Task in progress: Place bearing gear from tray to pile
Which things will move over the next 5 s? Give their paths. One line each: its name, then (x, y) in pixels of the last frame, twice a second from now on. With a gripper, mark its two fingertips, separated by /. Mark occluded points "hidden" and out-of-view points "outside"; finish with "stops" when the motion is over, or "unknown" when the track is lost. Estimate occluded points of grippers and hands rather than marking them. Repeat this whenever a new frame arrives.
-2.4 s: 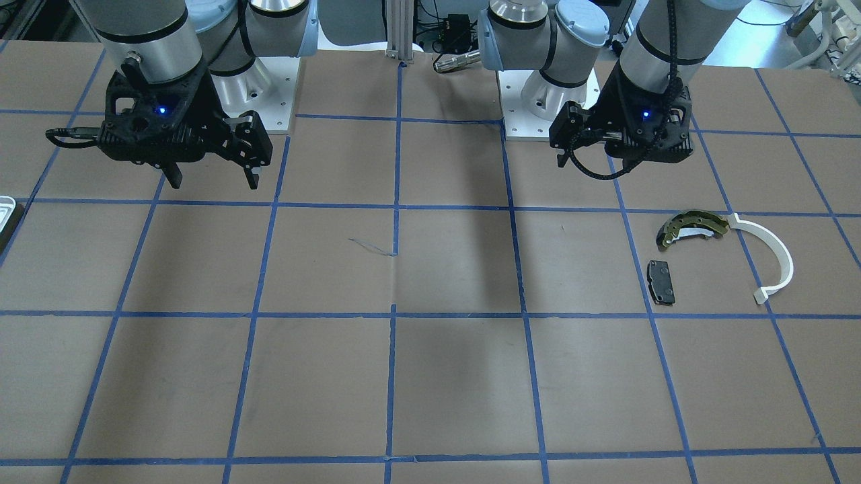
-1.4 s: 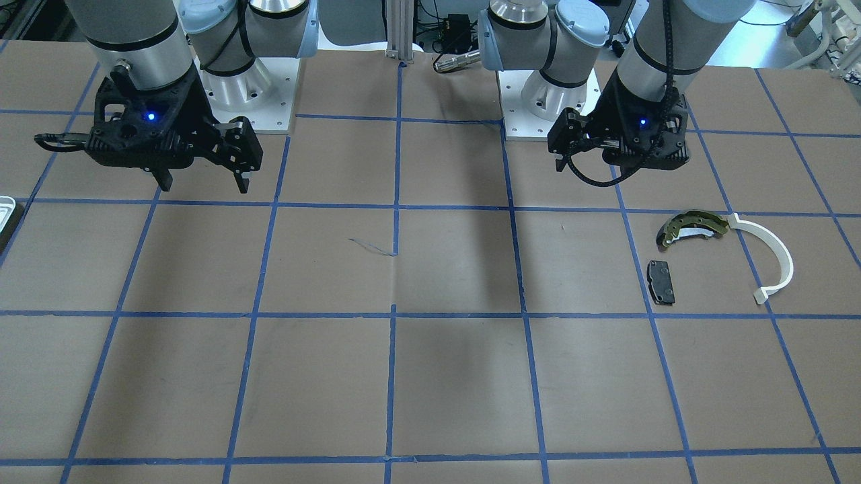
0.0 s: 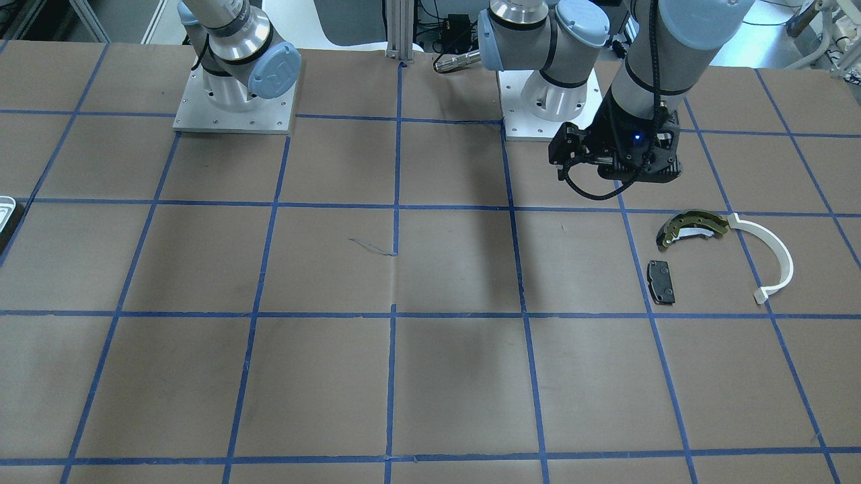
robot's right gripper: outside outside outside outside outside outside outside outside outside outside (168, 256)/(152, 259)

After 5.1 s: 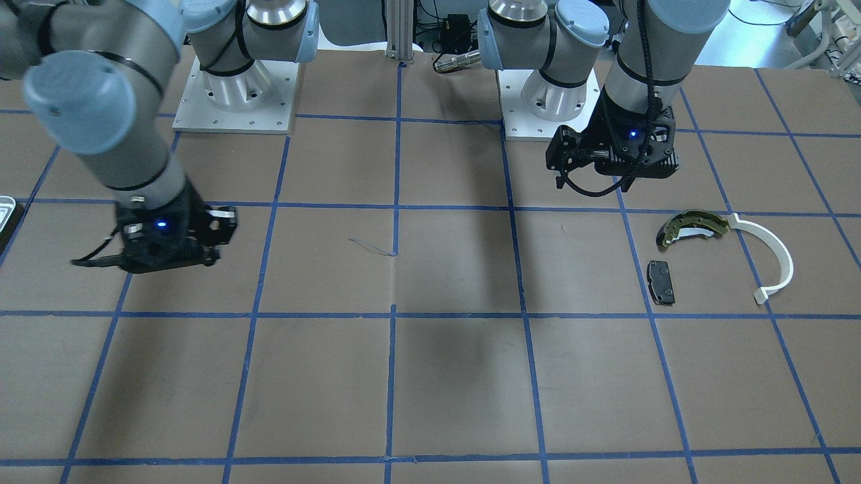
robot's left gripper: (619, 190)/(560, 186) (616, 185)/(557, 181) (614, 189)/(556, 185) (602, 203)/(547, 199) (535, 228)/(483, 221) (479, 253)/(430, 248) (447, 267)/(403, 261) (439, 268)/(406, 263) (436, 267)/(412, 264) (430, 267)/(418, 265) (447, 275)/(435, 274)
robot's right gripper: (215, 252)/(199, 255) (381, 248)/(368, 248) (424, 246)/(404, 246) (352, 243)/(298, 247) (142, 234)/(78, 239) outside outside outside outside outside outside

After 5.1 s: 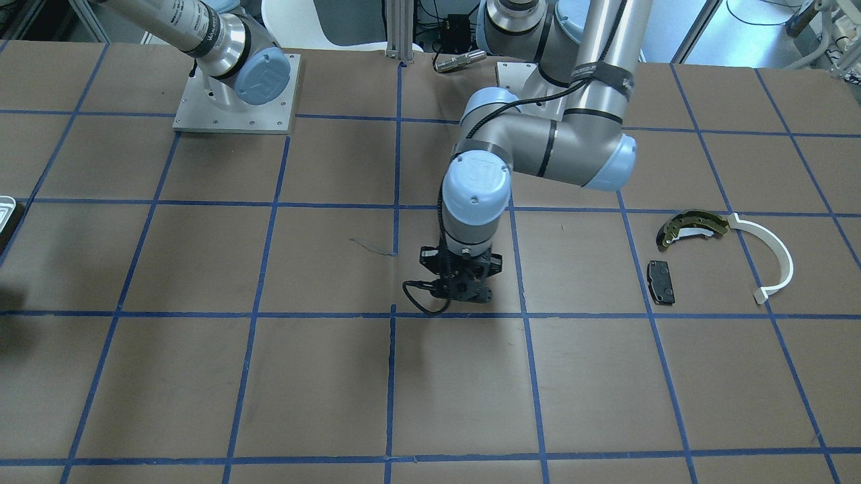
robot's left gripper: (463, 280)/(451, 278) (573, 290)/(559, 289) (680, 277)/(668, 276) (715, 274)/(703, 273) (704, 279)/(693, 278) (702, 278)/(688, 277) (724, 282)/(683, 278) (698, 293)/(649, 291) (585, 292)/(534, 291) (489, 270)/(440, 268) (466, 269)/(422, 265)
robot's right gripper: outside outside outside (140, 270)/(123, 272) (316, 247)/(302, 249) (414, 251)/(401, 252) (435, 257)/(421, 259) (397, 255)/(349, 262) (289, 225)/(225, 228) (260, 192)/(185, 194) (255, 184)/(180, 185)

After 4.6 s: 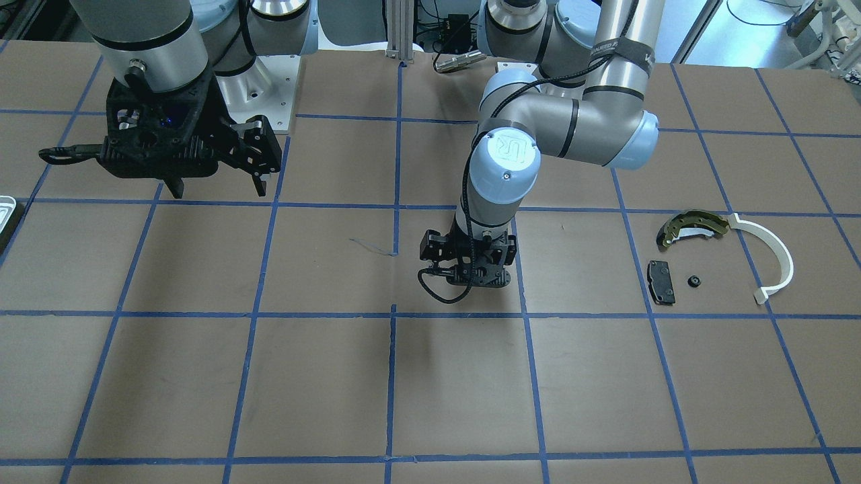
robot's left gripper: (485, 269)/(437, 266) (465, 269)/(421, 265) (454, 270)/(422, 267) (451, 271)/(424, 268) (443, 271)/(428, 269) (455, 277)/(443, 277) (541, 291)/(528, 290) (666, 286)/(653, 285) (723, 278)/(711, 275) stops

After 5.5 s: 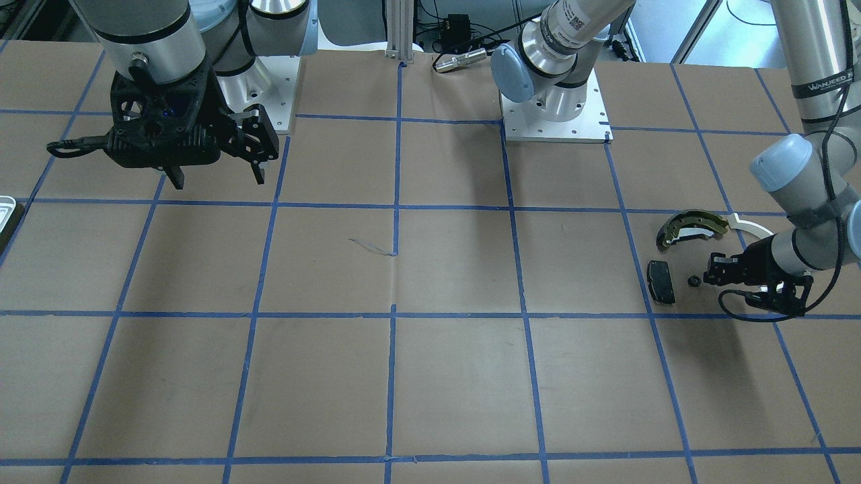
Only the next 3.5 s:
robot's left gripper: (715, 281)/(704, 278) (716, 280)/(703, 277) (732, 280)/(702, 273) (742, 285)/(700, 278) (721, 268)/(669, 264) (648, 226)/(585, 215) (613, 185)/(550, 171) (609, 175)/(548, 160)
robot's right gripper: (258, 180)/(185, 184) (257, 180)/(184, 184) (257, 180)/(184, 184) (257, 180)/(184, 184) (258, 180)/(185, 184) (258, 179)/(185, 183) (255, 180)/(182, 184) (239, 186)/(165, 187)

